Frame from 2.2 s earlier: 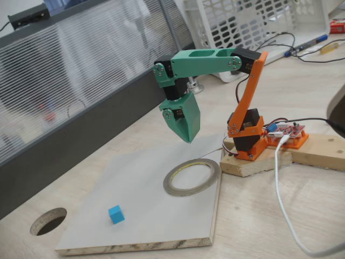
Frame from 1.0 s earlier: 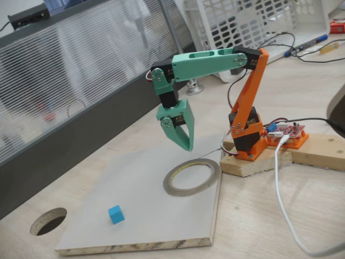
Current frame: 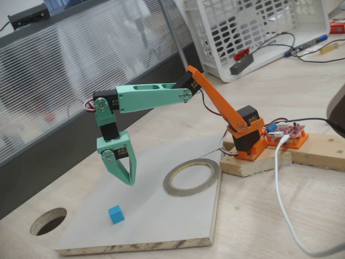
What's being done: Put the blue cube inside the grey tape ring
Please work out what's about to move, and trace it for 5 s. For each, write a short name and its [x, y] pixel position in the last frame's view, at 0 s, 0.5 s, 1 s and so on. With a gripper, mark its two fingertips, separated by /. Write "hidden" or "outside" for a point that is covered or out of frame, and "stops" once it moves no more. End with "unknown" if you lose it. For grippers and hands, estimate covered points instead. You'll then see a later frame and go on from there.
blue cube: [116, 215] [116, 215] [116, 215] [116, 215] [116, 215] [112, 216] [109, 217] [109, 217] [110, 216] [112, 214] [103, 198]
gripper: [133, 194]/[133, 194] [131, 192]/[134, 171] [134, 196]/[138, 166] [142, 207]/[144, 176] [130, 213]/[135, 181] [124, 225]/[127, 205] [112, 230]/[115, 217] [112, 230]/[115, 220] [112, 230]/[115, 221] [111, 230]/[113, 226] [88, 200]/[90, 196]

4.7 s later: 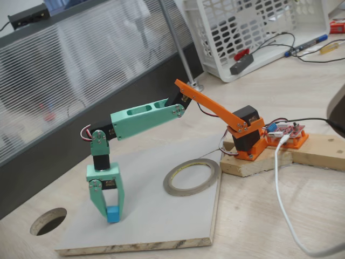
blue cube: [113, 214] [96, 187] [128, 161] [165, 164] [188, 166] [187, 167] [183, 169] stops
gripper: [110, 228]/[111, 224] [91, 200]/[92, 197] [127, 168]/[130, 165] [167, 166]/[169, 162] [188, 175]/[189, 172] [188, 175]/[189, 172] [189, 175]/[193, 163] [187, 173]/[195, 154] [165, 163]/[175, 146] [152, 150]/[158, 144] [169, 143]/[169, 142]

